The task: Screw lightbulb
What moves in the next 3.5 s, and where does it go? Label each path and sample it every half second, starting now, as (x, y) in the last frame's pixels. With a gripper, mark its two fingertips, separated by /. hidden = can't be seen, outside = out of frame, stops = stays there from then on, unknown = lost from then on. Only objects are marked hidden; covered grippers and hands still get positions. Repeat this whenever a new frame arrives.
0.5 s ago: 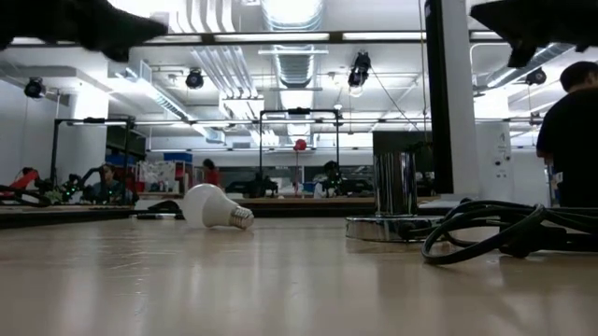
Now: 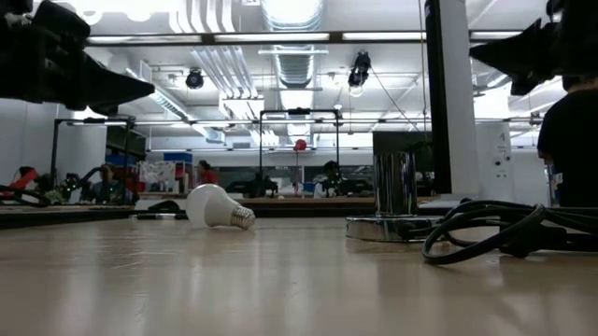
robot's left gripper: (154, 83)/(154, 83) (154, 99)/(154, 99) (154, 122)/(154, 122) (153, 142)/(153, 142) (151, 158)/(151, 158) (149, 170)/(149, 170) (148, 175)/(148, 175) (147, 177)/(147, 177)
robot's right gripper: (470, 48)/(470, 48) (467, 61)/(467, 61) stops

